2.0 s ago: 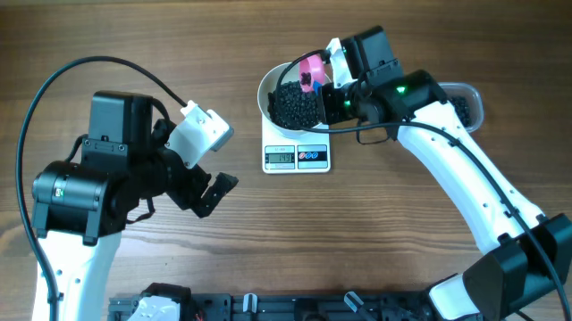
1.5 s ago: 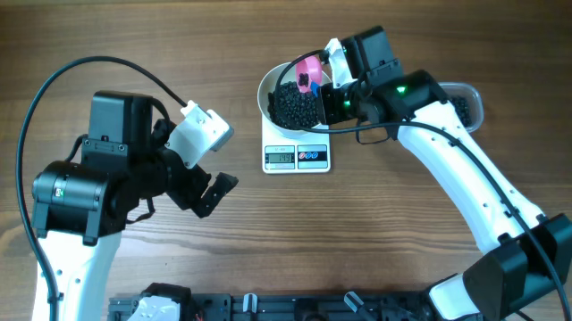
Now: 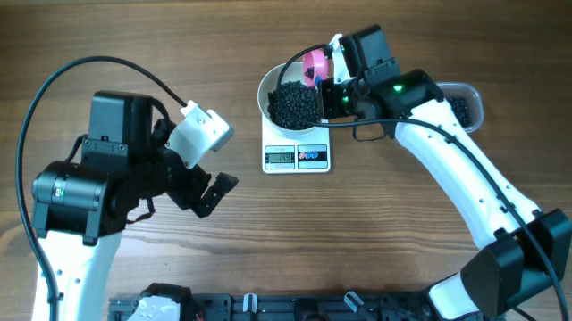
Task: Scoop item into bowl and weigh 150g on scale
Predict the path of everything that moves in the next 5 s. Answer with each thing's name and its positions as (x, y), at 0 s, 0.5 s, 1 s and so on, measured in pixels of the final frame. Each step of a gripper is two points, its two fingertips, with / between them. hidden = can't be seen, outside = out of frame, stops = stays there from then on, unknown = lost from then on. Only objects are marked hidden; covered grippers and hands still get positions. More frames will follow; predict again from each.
pink scoop with blue handle: (317, 76) (313, 68) (316, 59) (319, 49) (323, 36) (327, 22) (317, 43) (308, 64) (305, 71) (304, 76) (304, 80)
robot's right gripper: (322, 97)/(323, 96) (314, 85)/(315, 85) (317, 74)/(318, 74) (316, 74)/(317, 75) (323, 61)/(324, 61) (325, 44)/(325, 45) (309, 71)/(310, 72) (309, 90)/(310, 90) (311, 92)/(313, 92) (312, 95)/(313, 95) (306, 102)/(307, 102)

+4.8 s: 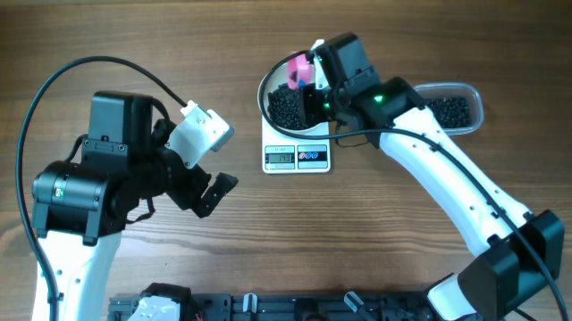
pink scoop with blue handle: (303, 78) (306, 82) (307, 84) (300, 75) (323, 38) (390, 31) (435, 87) (447, 96) hidden hidden (467, 57)
robot's right gripper: (304, 98)/(305, 98) (308, 104)/(309, 104) (310, 106)/(312, 105) (302, 95)/(303, 95) (323, 58)/(324, 58) (386, 60)/(387, 61) (423, 108)/(424, 109) (435, 122)/(437, 123) (429, 121)/(430, 121) (442, 123)/(443, 123) (453, 80)/(455, 81)

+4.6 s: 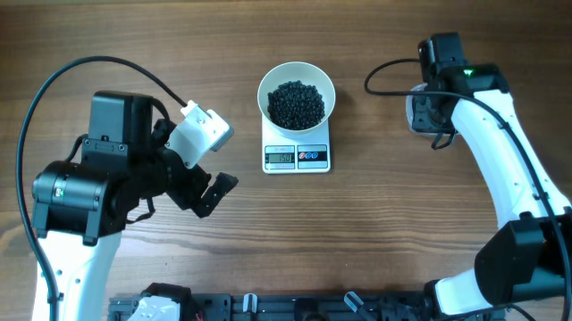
pink scoop with blue handle: hidden (467, 57) (430, 125) (366, 158) (364, 172) (369, 177) stops
robot's right gripper: (441, 121)/(442, 121) (459, 94)/(461, 94) (414, 149)/(415, 149) (364, 177)/(365, 177) (362, 195)/(363, 195) (362, 200)/(369, 215) (376, 192)/(385, 231) (425, 126)/(445, 163) (421, 69)/(441, 98) (423, 97)/(450, 123) (427, 133)/(478, 136)

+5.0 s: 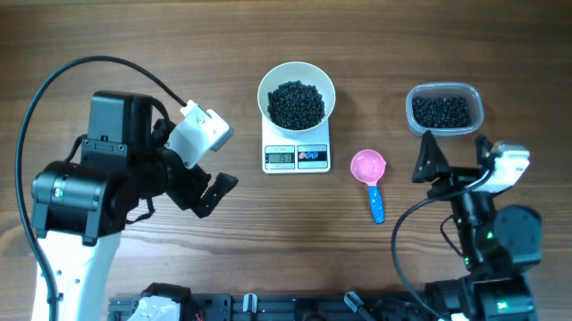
robot's left gripper: (198, 142)/(235, 182) (198, 142)/(235, 182) (198, 142)/(235, 181) (198, 142)/(235, 182) (198, 142)/(235, 182) (198, 142)/(235, 182) (198, 142)/(235, 182) (198, 142)/(235, 181) (198, 142)/(235, 182) (198, 146)/(235, 184) (176, 146)/(228, 177)
robot's right gripper: (427, 133)/(478, 136) (434, 149)/(487, 150) (427, 156)/(479, 155) (418, 162)/(467, 162) stops

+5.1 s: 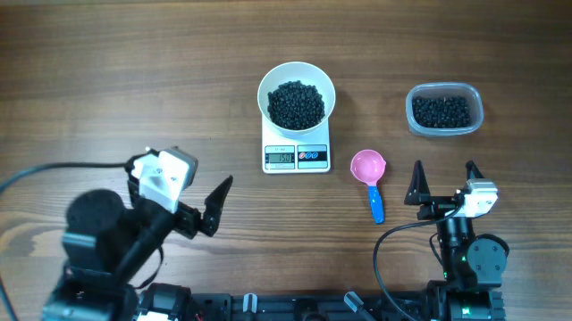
robot's left gripper: (180, 149)/(230, 177) (180, 161)/(229, 182) (179, 167)/(228, 185) (180, 162)/(228, 178) (177, 164)/(224, 176) (163, 168)/(210, 172) stops

